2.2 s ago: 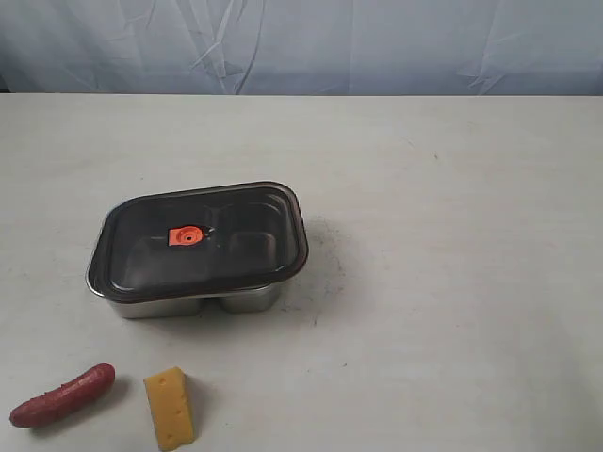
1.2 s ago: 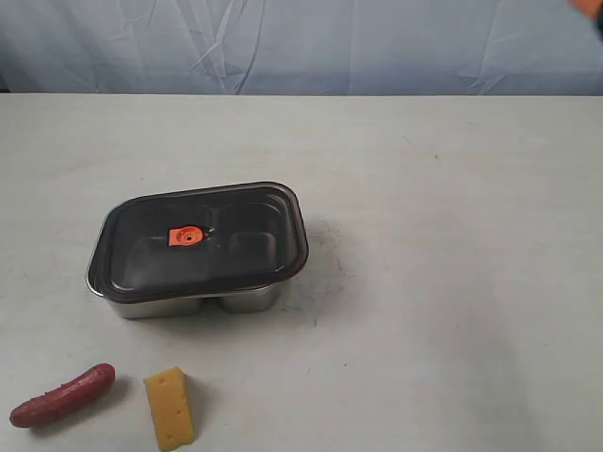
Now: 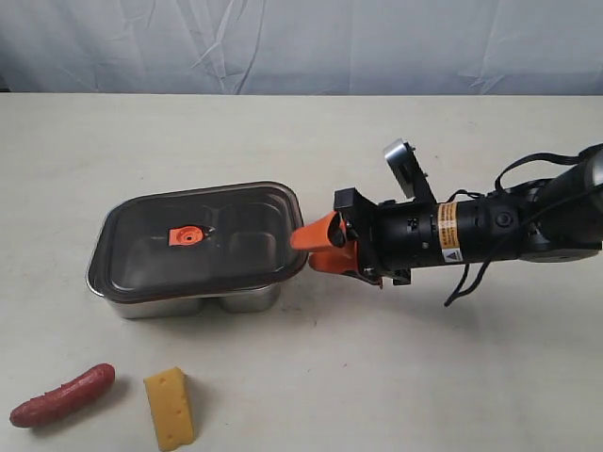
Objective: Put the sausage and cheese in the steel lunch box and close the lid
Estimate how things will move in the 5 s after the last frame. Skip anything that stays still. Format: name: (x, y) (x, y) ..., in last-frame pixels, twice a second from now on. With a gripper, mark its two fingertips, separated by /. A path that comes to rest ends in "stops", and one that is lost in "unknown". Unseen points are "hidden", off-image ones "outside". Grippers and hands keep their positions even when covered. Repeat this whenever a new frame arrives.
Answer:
dark translucent lid with orange valve: (198, 242) (192, 238) (188, 229) (215, 186) (336, 68) (389, 73) (422, 250) (412, 280) (407, 278) stops
robot's right gripper: (292, 239)/(313, 260) (281, 235)/(294, 246) (288, 237)/(292, 240) (300, 164)/(303, 167) (387, 35)/(392, 35) (433, 58)/(438, 55) (388, 296)/(389, 295) (352, 351)/(380, 304) (327, 326)/(359, 287) (334, 246)/(340, 240) (295, 275)/(295, 274)

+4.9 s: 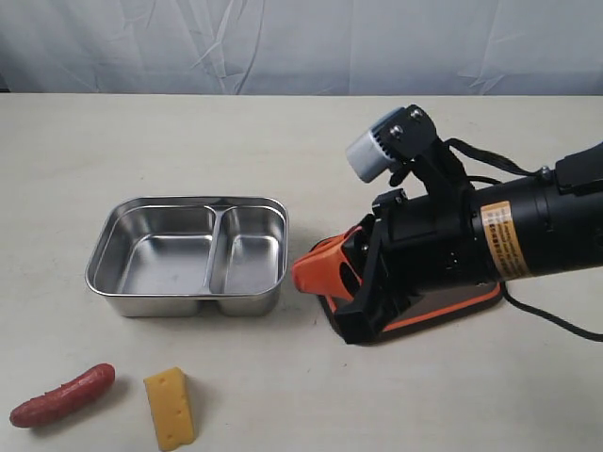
red sausage: (64, 397) (64, 397) (64, 397) (64, 397) (64, 397) (64, 397) (71, 372) (113, 269) (168, 253) (149, 254) (149, 254)
robot's left gripper: outside outside outside (48, 263)/(48, 264) (37, 344)/(62, 382) (55, 365)/(77, 406) (51, 406)/(62, 434) (124, 208)/(142, 233) (150, 206)/(179, 238) (116, 180)/(116, 180) outside
robot's right gripper: (295, 274)/(296, 273) (297, 271)/(298, 270) (318, 241)/(319, 241) (321, 238)/(322, 237) (442, 143)/(443, 142) outside outside (583, 100)/(585, 100) (520, 141)/(521, 140) (353, 211)/(372, 204) (213, 335)/(254, 307)

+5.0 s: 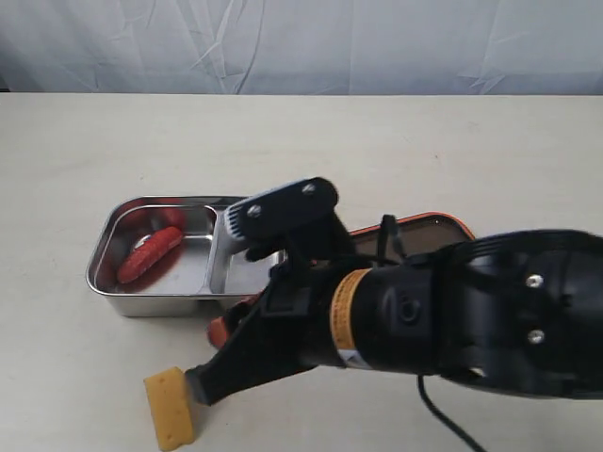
yellow cheese wedge: (170, 408) (170, 408) (176, 387) (188, 352) (199, 317) (224, 286) (253, 262) (246, 265) stops
robot's right gripper: (213, 335)/(254, 307) (138, 393)/(188, 353) (126, 404)/(187, 359) (130, 402)/(188, 362) (168, 364)/(207, 339) (215, 229)/(252, 210) (227, 233)/(269, 212) (367, 181)/(408, 168) (467, 202)/(507, 197) (466, 263)/(503, 257) (486, 268)/(497, 266)

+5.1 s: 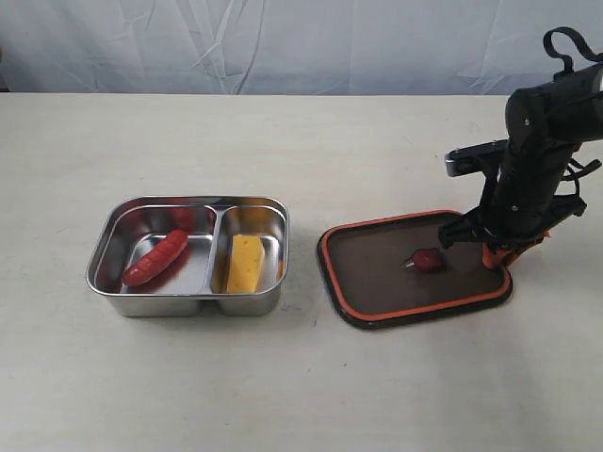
dark translucent lid with orange valve: (415, 269) (426, 214) (372, 199) (289, 237) (269, 245) (247, 224) (202, 171) (173, 145) (197, 207) (200, 226) (200, 234)
robot's left gripper: outside (61, 77)/(83, 67) (121, 88)/(130, 78) (167, 127)/(176, 124) (194, 176)/(204, 181) (216, 210)/(220, 213) (184, 182)/(190, 188) (153, 169)/(156, 184) (167, 198)/(167, 213) (172, 235)/(170, 250) (173, 237)/(172, 267)
robot's right gripper: (494, 268)/(505, 266) (514, 195)/(526, 192) (453, 152)/(463, 146) (369, 174)/(377, 165) (360, 175)/(368, 166) (351, 155)/(360, 146) (353, 123)/(388, 93) (357, 93)/(399, 68) stops

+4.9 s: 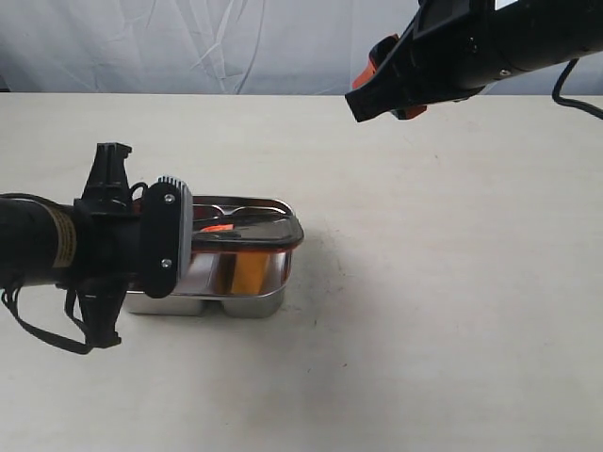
dark translucent lid with orange valve: (201, 232) (197, 242) (193, 253) (191, 260) (192, 263) (194, 264) (193, 263) (191, 256) stops
robot's left gripper: (173, 238)/(172, 257) (165, 249)/(165, 291) (163, 258)/(166, 303) (161, 262)/(164, 312) (159, 269)/(164, 319) (159, 273)/(162, 324) (159, 273)/(160, 330) (148, 260)/(153, 315) (154, 253)/(163, 307) (144, 267)/(154, 320) (127, 259)/(140, 313)
robot's right gripper: (359, 93)/(400, 68) (359, 95)/(400, 70) (349, 163)/(390, 147) (332, 246)/(372, 259) (333, 247)/(372, 265) (332, 250)/(371, 266) (330, 254)/(369, 270) stops

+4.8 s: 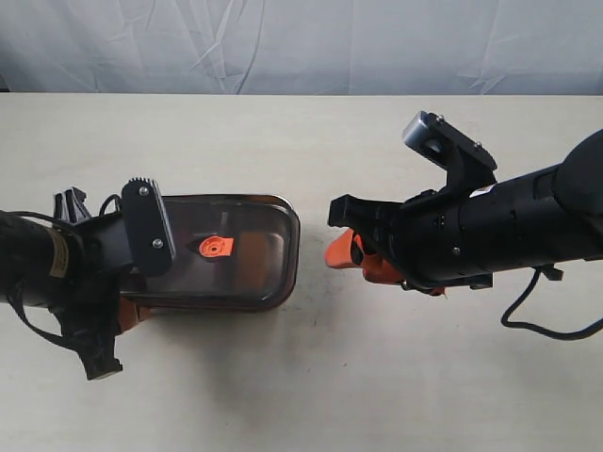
robot's left gripper: (134, 264)/(146, 317) (112, 259)/(122, 305) (47, 252)/(47, 253) outside outside outside outside (42, 249)/(43, 249) (73, 253)/(74, 253) (76, 266)/(76, 266) (86, 280)/(87, 280)
robot's right gripper: (329, 254)/(368, 269) (333, 277)/(341, 279) (273, 351)/(274, 351) (248, 330)/(248, 330) (253, 323)/(253, 323) (255, 311)/(255, 311) (257, 298)/(258, 298) (252, 310)/(252, 310) (291, 220)/(291, 220) (304, 236)/(305, 236) (317, 238)/(317, 238)

